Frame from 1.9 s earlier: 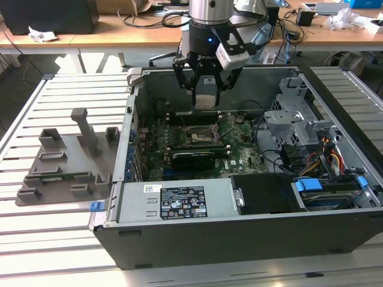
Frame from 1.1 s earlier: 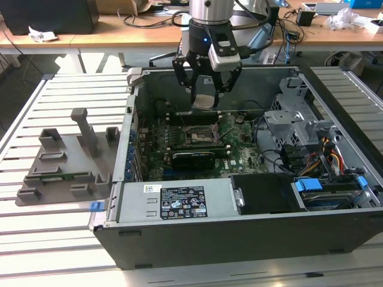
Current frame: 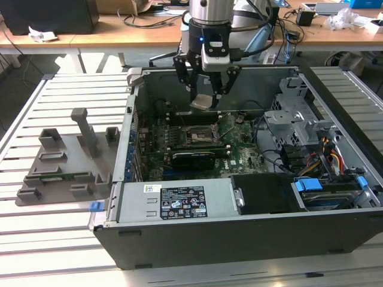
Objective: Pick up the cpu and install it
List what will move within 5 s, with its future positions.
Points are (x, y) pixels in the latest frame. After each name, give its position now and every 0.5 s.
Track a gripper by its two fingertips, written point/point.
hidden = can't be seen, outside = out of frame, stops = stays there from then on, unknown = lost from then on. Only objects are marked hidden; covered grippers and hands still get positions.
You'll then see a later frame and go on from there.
gripper: (216, 107)/(198, 102) (215, 108)/(198, 101) (215, 108)/(198, 101) (214, 108)/(198, 101) (213, 109)/(198, 100) (212, 109)/(199, 100) (211, 109)/(199, 99) (210, 109)/(199, 99) stops

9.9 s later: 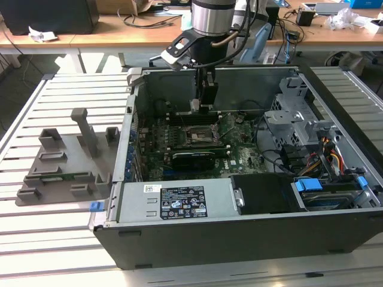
square silver CPU: (200, 105) (200, 107) (200, 109) (200, 110) (200, 112) (200, 113) (200, 115) (200, 116) (200, 118) stops
gripper: (206, 114)/(203, 103) (206, 117)/(202, 106) (206, 118)/(202, 107) (206, 119)/(202, 107) (206, 120)/(202, 108) (206, 122)/(202, 110) (206, 123)/(202, 111) (206, 124)/(202, 113) (205, 126)/(202, 115) stops

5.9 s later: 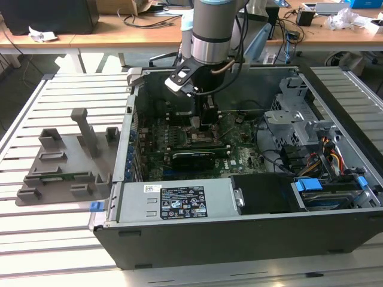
square silver CPU: (200, 123) (201, 124) (201, 125) (201, 127) (201, 129) (201, 130) (201, 132) stops
gripper: (205, 131)/(202, 119) (205, 132)/(202, 120) (205, 134)/(203, 123) (206, 135)/(203, 123) (206, 136)/(203, 124) (206, 138)/(203, 126) (205, 139)/(204, 128) (205, 141)/(203, 130) stops

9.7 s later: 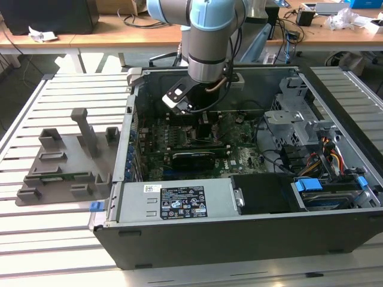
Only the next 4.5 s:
gripper: (202, 143)/(199, 130) (201, 143)/(198, 129) (201, 140)/(198, 126) (201, 135)/(199, 124) (204, 123)/(204, 123) (206, 111)/(206, 110) (206, 106)/(206, 105) stops

